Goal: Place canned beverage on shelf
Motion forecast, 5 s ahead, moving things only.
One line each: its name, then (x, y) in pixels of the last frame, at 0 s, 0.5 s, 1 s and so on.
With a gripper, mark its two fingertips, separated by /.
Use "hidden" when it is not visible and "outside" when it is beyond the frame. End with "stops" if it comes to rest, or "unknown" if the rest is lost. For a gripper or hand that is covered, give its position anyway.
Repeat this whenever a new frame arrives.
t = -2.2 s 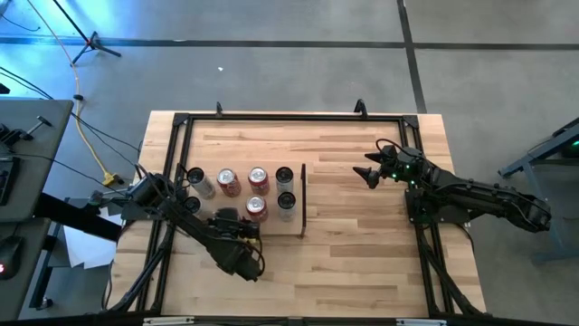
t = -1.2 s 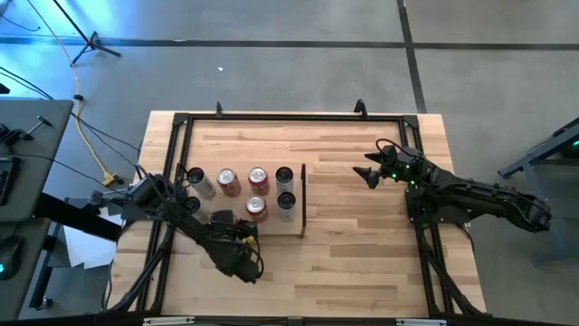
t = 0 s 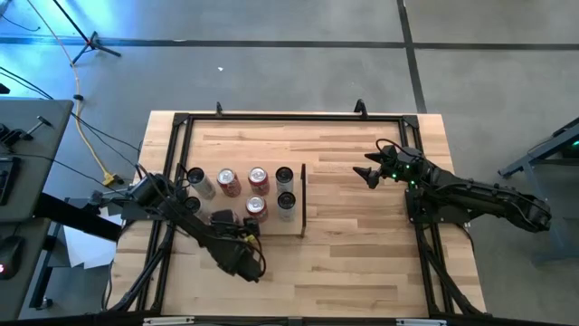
robot's left gripper: (218, 223)/(242, 218) (220, 233)/(245, 228) (221, 234)/(246, 230) (222, 237)/(245, 234) (227, 239)/(250, 237) (228, 240)/(252, 238) (233, 243)/(256, 240) (239, 244)/(262, 239) (252, 248)/(274, 245) (248, 250)/(271, 247) (243, 253)/(265, 247)

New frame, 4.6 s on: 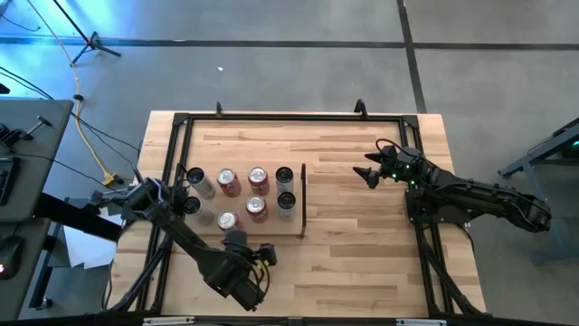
robot's left gripper: (248, 251)/(270, 247) (241, 252)/(262, 246) (238, 247)/(255, 242) (229, 245)/(246, 239) (228, 235)/(245, 230) (226, 235)/(243, 230) (225, 237)/(242, 231) (223, 233)/(237, 228) (226, 228)/(240, 223) stops

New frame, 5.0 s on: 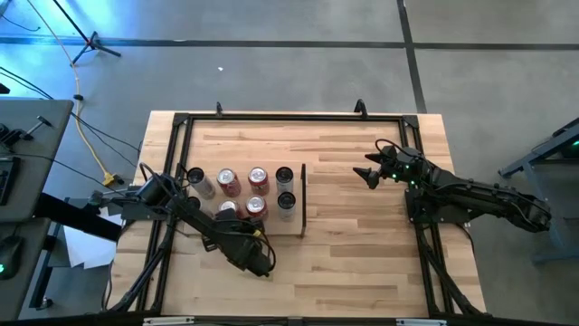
robot's left gripper: (226, 226)/(240, 221) (232, 240)/(247, 237) (250, 270)/(259, 289) (256, 293)/(262, 313) outside outside outside (329, 312)/outside (324, 313)/outside (300, 291)/(288, 308) (256, 244)/(245, 261)

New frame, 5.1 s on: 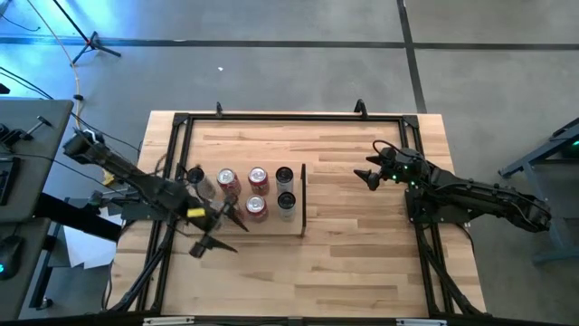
robot's left gripper: (250, 236)/(240, 253) (222, 208)/(215, 225) (206, 201)/(198, 218) (199, 206)/(192, 223) (208, 207)/(201, 224) stops
robot's right gripper: (354, 170)/(365, 158) (354, 170)/(365, 159) (354, 171)/(365, 159) (354, 171)/(365, 159) (354, 171)/(365, 159) (354, 171)/(365, 159) (354, 171)/(365, 159) (354, 171)/(365, 159) (359, 166)/(369, 153) (366, 164)/(375, 148) (366, 163)/(375, 148)

